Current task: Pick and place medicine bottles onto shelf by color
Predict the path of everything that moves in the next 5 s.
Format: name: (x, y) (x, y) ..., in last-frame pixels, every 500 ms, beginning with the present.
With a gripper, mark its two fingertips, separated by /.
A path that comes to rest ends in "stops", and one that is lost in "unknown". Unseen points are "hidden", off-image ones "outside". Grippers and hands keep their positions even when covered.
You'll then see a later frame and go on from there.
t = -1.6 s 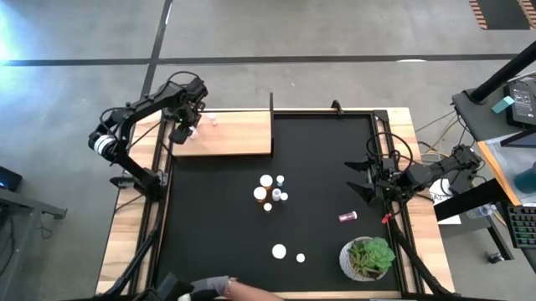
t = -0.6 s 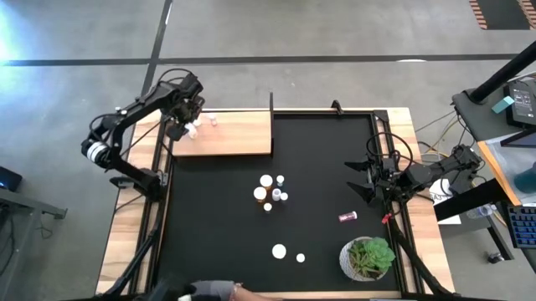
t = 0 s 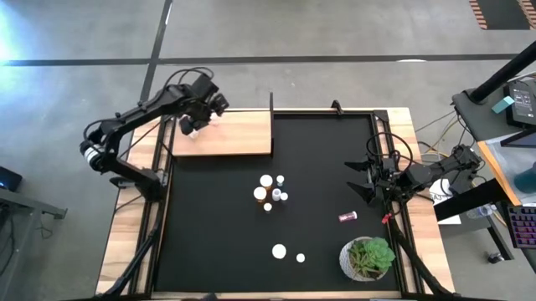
orange pill bottle with white cap: (266, 182) (266, 182) (266, 182) (266, 182) (266, 182) (266, 182) (266, 182) (266, 182) (263, 182) (258, 183) (253, 183)
left gripper: (194, 122)/(211, 122) (218, 147)/(234, 148) (241, 172)/(258, 174) (254, 185)/(271, 188) (259, 191)/(277, 193) (260, 190)/(277, 193) (260, 189)/(276, 192) (260, 189)/(274, 190) (257, 187)/(271, 189) (252, 185)/(265, 187) (247, 183)/(260, 185)

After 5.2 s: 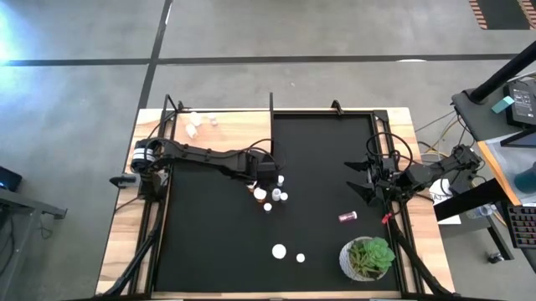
orange pill bottle with white cap: (251, 183) (250, 183) (249, 183) (248, 182) (248, 182) (248, 182) (248, 182) (248, 182) (247, 178) (240, 158) (234, 137)
left gripper: (245, 182)/(258, 184) (244, 183)/(258, 184) (242, 183)/(258, 185) (240, 183)/(258, 185) (236, 160)/(255, 161) (235, 165)/(255, 165) (238, 180)/(256, 180) (240, 181)/(255, 181) (241, 177)/(253, 177) (234, 157)/(247, 156) (227, 136)/(240, 135)

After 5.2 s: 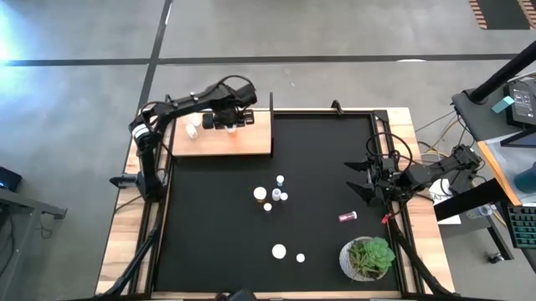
left gripper: (224, 128)/(238, 126) (224, 124)/(238, 122) (224, 121)/(237, 119) (224, 118)/(237, 116) (222, 118)/(239, 115) (221, 114)/(239, 111) (225, 116)/(244, 114) (237, 136)/(255, 135) (244, 173)/(262, 173) (252, 197)/(269, 198) (259, 210)/(275, 211)

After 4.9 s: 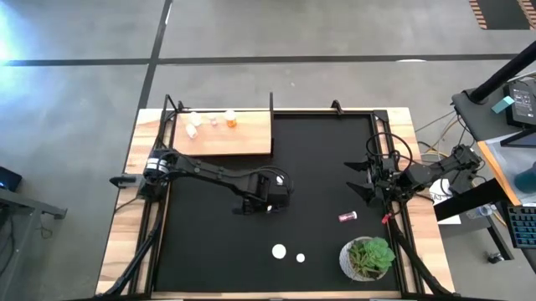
small dark bottle with white cap: (268, 208) (268, 208) (268, 208) (267, 209) (259, 201) (249, 177) (246, 158) (246, 147) (247, 136) (247, 129) (247, 126)
left gripper: (259, 210)/(276, 211) (260, 209)/(275, 210) (261, 208)/(274, 209) (262, 209)/(271, 209) (255, 200)/(263, 200) (245, 176)/(253, 176) (241, 157)/(250, 157) (242, 145)/(250, 147) (243, 134)/(250, 137) (243, 126)/(251, 130) (243, 124)/(251, 127)

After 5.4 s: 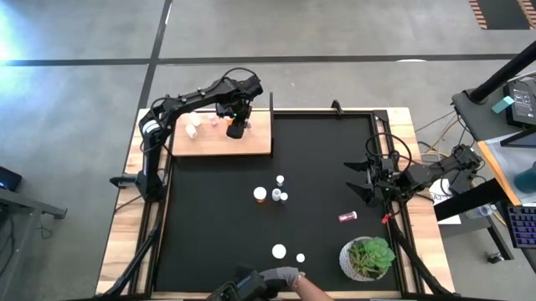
left gripper: (243, 122)/(251, 125) (241, 122)/(250, 125) (241, 123)/(250, 125) (241, 121)/(250, 124) (239, 116)/(251, 120) (237, 114)/(250, 119) (234, 115)/(249, 119) (234, 127)/(251, 127) (235, 146)/(253, 142) (244, 169)/(263, 168) (248, 181)/(266, 179)

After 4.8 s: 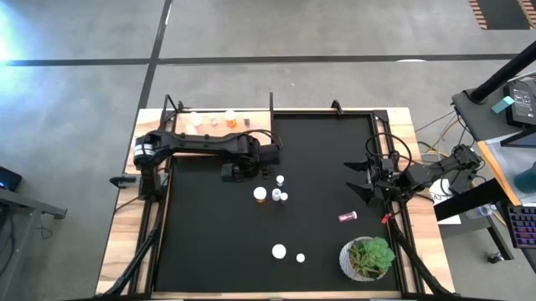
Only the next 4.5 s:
orange pill bottle with white cap: (260, 196) (258, 196) (256, 196) (251, 193) (242, 172) (231, 145) (229, 132) stops
left gripper: (248, 178)/(266, 176) (248, 185)/(265, 184) (249, 192)/(263, 192) (244, 191)/(258, 191) (235, 171)/(249, 170) (224, 144)/(238, 141) (222, 132)/(235, 128) stops

